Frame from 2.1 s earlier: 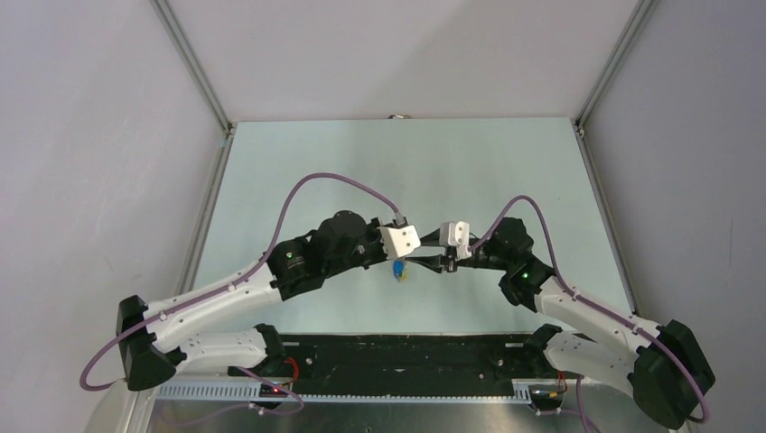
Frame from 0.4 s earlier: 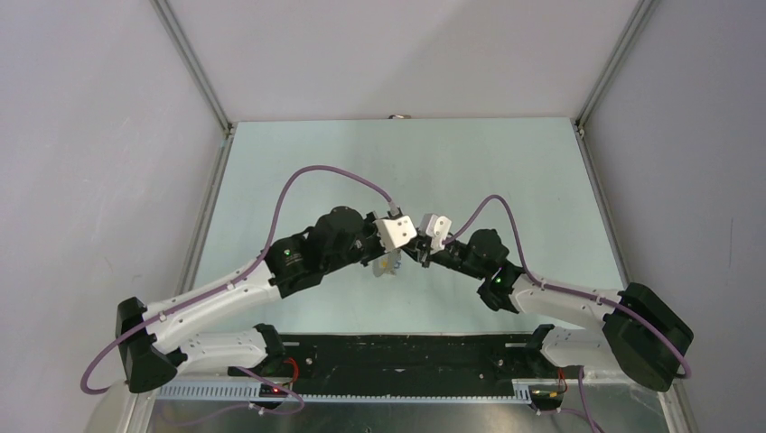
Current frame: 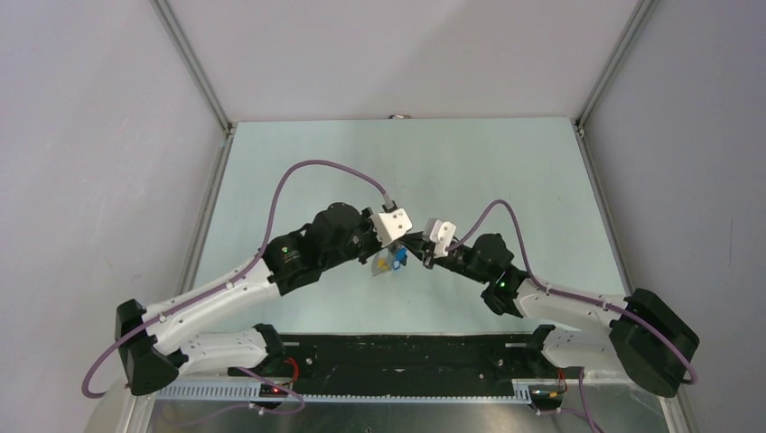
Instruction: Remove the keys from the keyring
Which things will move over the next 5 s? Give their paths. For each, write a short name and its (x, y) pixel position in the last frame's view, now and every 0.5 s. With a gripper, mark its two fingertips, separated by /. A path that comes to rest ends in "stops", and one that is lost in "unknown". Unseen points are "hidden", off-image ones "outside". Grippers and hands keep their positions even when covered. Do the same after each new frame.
metal keyring with colored tagged keys: (389, 256) (393, 258) (398, 260) (390, 261) (384, 260) (390, 264) (394, 271) (393, 276) (391, 273) (397, 262) (394, 265)
robot's left gripper: (386, 230)/(386, 230) (391, 233)/(391, 233) (392, 234)/(392, 234) (385, 232)/(385, 232) (388, 231)/(388, 231) (390, 241)/(390, 241) (392, 250)/(392, 250) (393, 252)/(393, 252) (389, 250)/(389, 250) (389, 244)/(389, 244) (391, 244)/(391, 244)
robot's right gripper: (393, 235)/(393, 235) (398, 241)/(398, 241) (402, 236)/(402, 236) (387, 232)/(387, 232) (393, 249)/(398, 237) (406, 249)/(408, 234) (401, 254)/(401, 242) (393, 260)/(393, 255) (392, 257)/(392, 257) (402, 245)/(402, 245) (402, 243)/(404, 233)

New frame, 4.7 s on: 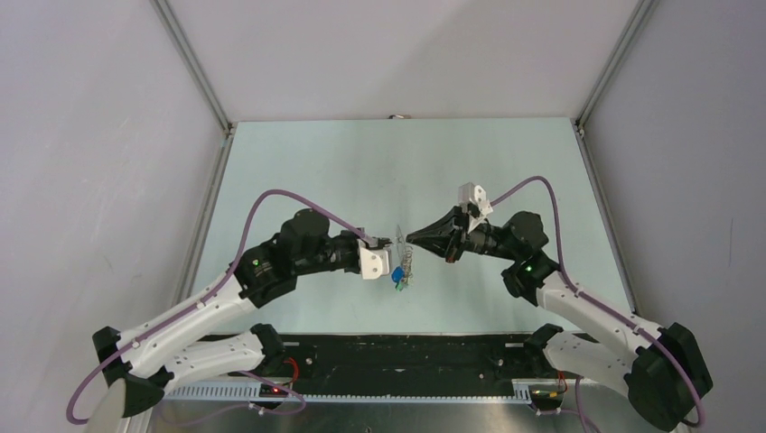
metal keyring with colored tagged keys: (402, 256) (387, 273) (393, 269) (388, 274) (399, 259) (411, 252) (444, 243) (427, 242) (428, 236) (416, 251) (404, 244)
key with black tag: hidden hidden hidden hidden hidden hidden (339, 212) (348, 182) stops
robot's left gripper: (390, 243)/(390, 243) (390, 247)/(390, 247) (389, 248)/(389, 248) (389, 248)/(389, 248) (388, 248)/(388, 248) (389, 246)/(389, 246) (326, 179)/(358, 194) (364, 188)/(386, 216) (400, 220)/(406, 258) (407, 227)/(412, 258) (408, 237)/(408, 237)
robot's right gripper: (407, 235)/(407, 235) (408, 248)/(412, 232) (404, 258)/(405, 242) (388, 257)/(388, 250) (397, 244)/(397, 244) (411, 230)/(411, 230) (439, 220)/(439, 220) (434, 221)/(434, 221) (429, 218)/(429, 218) (412, 230)/(412, 230) (410, 238)/(413, 225)

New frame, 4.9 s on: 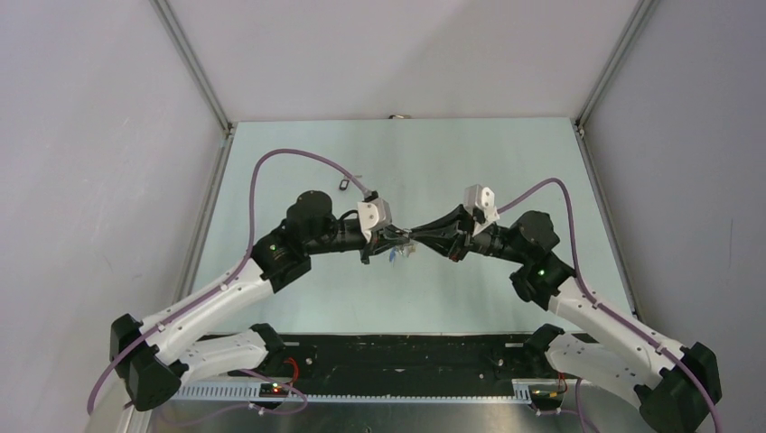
metal keyring with colored tagged keys: (403, 244) (412, 244) (414, 250) (408, 253) (403, 254) (409, 212) (435, 179) (449, 194) (455, 176) (458, 168) (457, 166)
robot's left gripper: (409, 238)/(409, 238) (407, 241)/(407, 241) (405, 247)/(405, 247) (400, 249)/(400, 249) (395, 248)/(395, 248) (385, 204)/(397, 240) (372, 189)/(395, 220) (386, 221)/(404, 243) (414, 239)/(425, 267) (432, 238)/(440, 259) (443, 216)/(453, 235)
robot's right gripper: (409, 233)/(410, 231) (420, 245)/(433, 208) (415, 250)/(417, 236) (408, 256)/(410, 227) (414, 242)/(414, 240) (422, 224)/(422, 224) (447, 187)/(447, 187) (455, 207)/(455, 207) (461, 186)/(461, 186) (461, 181)/(461, 181) (456, 181)/(456, 181)

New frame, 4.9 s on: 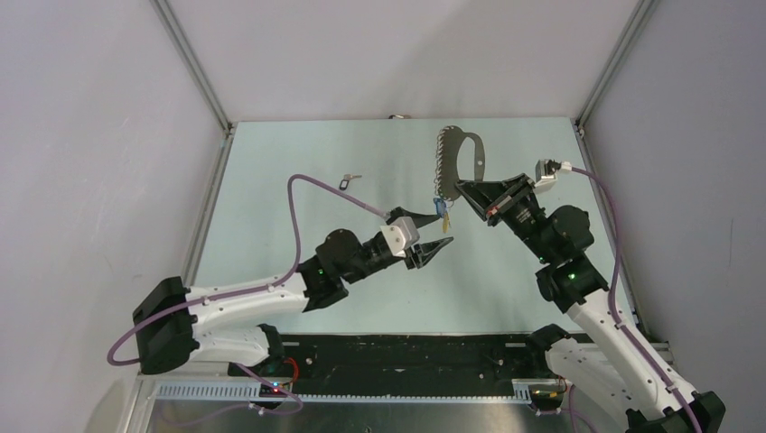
metal keyring with colored tagged keys: (457, 166) (455, 164) (453, 164) (432, 185) (398, 221) (380, 256) (361, 261) (383, 260) (397, 263) (406, 258) (399, 261)
robot's left gripper: (443, 217)/(453, 236) (440, 205)/(450, 220) (448, 212)/(450, 215) (451, 216)/(451, 216) (419, 227)/(419, 227) (373, 212)/(373, 212) (380, 217)/(380, 217) (393, 222)/(393, 222) (401, 227)/(401, 227) stops
robot's right gripper: (457, 181)/(457, 181) (455, 180)/(455, 180) (453, 180)/(453, 180) (459, 181)/(459, 181) (480, 195)/(492, 205) (456, 224)/(473, 213) (420, 247)/(430, 223) (402, 252)/(410, 229) (408, 248)/(411, 240) (408, 244)/(410, 239) (410, 242)/(416, 231)

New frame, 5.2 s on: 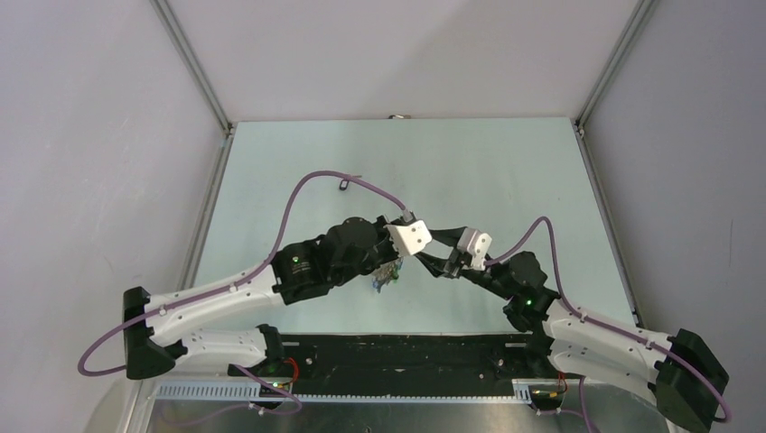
metal keyring with colored tagged keys: (388, 269) hidden (408, 254) (392, 262) (408, 263) (396, 256) (401, 263) (412, 268) (406, 264) (398, 262) (395, 255)
robot's left gripper: (400, 228)/(400, 228) (397, 223)/(397, 223) (398, 225)/(398, 225) (406, 235)/(406, 235) (404, 234)/(404, 234) (399, 228)/(399, 228) (405, 236)/(405, 236) (409, 241)/(409, 241) (407, 238)/(407, 238) (405, 241)/(405, 241) (397, 230)/(397, 230)
robot's right gripper: (408, 247)/(417, 230) (399, 256)/(406, 241) (398, 257)/(406, 240) (399, 258)/(409, 235) (402, 262)/(412, 235) (406, 253)/(409, 245) (407, 249)/(410, 242) (411, 240)/(411, 240) (413, 241)/(413, 241) (407, 241)/(414, 228) (416, 249)/(429, 226)

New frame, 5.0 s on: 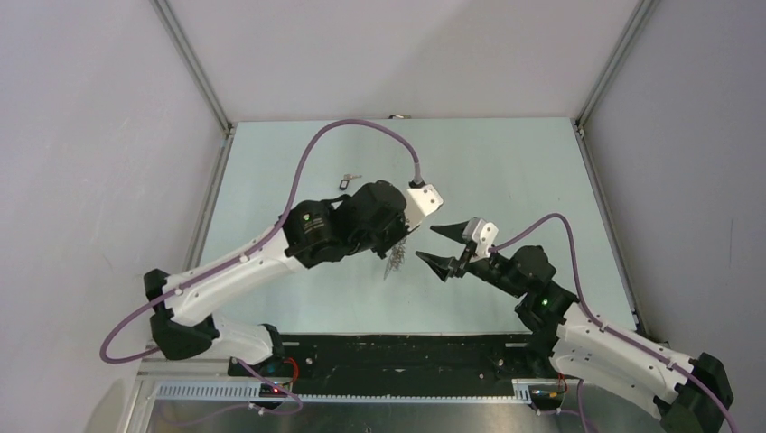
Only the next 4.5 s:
metal keyring with colored tagged keys: (395, 255) (408, 274) (404, 274) (406, 278) (409, 285) (410, 287) (412, 286) (403, 278) (398, 267) hidden
robot's left gripper: (397, 230)/(397, 230) (395, 250)/(395, 250) (399, 256)/(399, 256) (402, 267)/(402, 267) (403, 273)/(403, 273) (399, 268)/(399, 268) (401, 276)/(401, 276) (400, 270)/(400, 270) (394, 258)/(394, 258) (383, 234)/(383, 234)
robot's right gripper: (416, 250)/(429, 227) (411, 269)/(423, 241) (409, 284)/(414, 266) (401, 277)/(406, 266) (402, 267)/(403, 266) (411, 266)/(411, 266) (411, 275)/(411, 275) (406, 271)/(406, 271) (394, 259)/(400, 250) (422, 254)/(433, 236)

